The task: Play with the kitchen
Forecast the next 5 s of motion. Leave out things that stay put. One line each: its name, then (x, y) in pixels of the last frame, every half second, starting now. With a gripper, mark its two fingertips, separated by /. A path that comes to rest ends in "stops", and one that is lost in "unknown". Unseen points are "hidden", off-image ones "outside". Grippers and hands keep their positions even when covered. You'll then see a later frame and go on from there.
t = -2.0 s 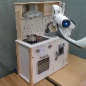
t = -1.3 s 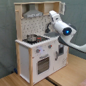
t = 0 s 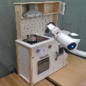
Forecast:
gripper: (48, 26)/(51, 32) (48, 30)/(51, 34) (47, 33)/(51, 35) (47, 35)/(51, 37) (47, 38)/(52, 38) (49, 42)/(54, 42) (51, 45)/(56, 44) (50, 47)/(55, 46) (47, 47)/(52, 46) (49, 46)/(51, 46) (50, 46)/(50, 46)

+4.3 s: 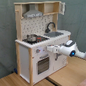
gripper: (47, 46)/(52, 46) (50, 46)/(50, 46) (50, 46)/(50, 46) (50, 46)/(50, 46) (50, 46)/(50, 46) (50, 46)/(50, 46) (50, 46)/(50, 46) (49, 45)/(50, 48) (48, 45)/(50, 50) (48, 45)/(50, 49) (49, 40)/(51, 45)

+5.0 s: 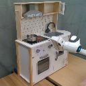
gripper: (49, 40)/(51, 45) (50, 35)/(52, 39) (51, 27)/(53, 32) (53, 20)/(55, 25) (56, 15)/(57, 21) (59, 12)/(59, 19) (61, 11)/(60, 18) (63, 9)/(62, 17) (68, 7)/(65, 14) (73, 4)/(69, 12) (77, 2)/(74, 10)

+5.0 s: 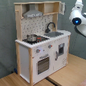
white toy microwave door: (62, 8) (62, 8) (62, 8) (62, 8) (62, 8) (62, 8) (62, 8) (61, 8) (59, 9) (56, 9) (54, 8)
gripper: (77, 2)/(74, 10) (77, 2)/(75, 11) (77, 4)/(76, 12) (79, 4)/(78, 13) (79, 9)/(79, 9) (78, 9)/(78, 9) (74, 8)/(74, 8) (69, 8)/(69, 8) (63, 9)/(63, 9) (59, 8)/(59, 8) (55, 8)/(55, 8)

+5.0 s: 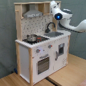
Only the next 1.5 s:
white toy microwave door: (54, 8) (53, 8) (52, 8) (52, 8)
gripper: (55, 8)/(55, 8) (53, 7)/(53, 7) (51, 6)/(51, 6) (50, 6)/(50, 6)

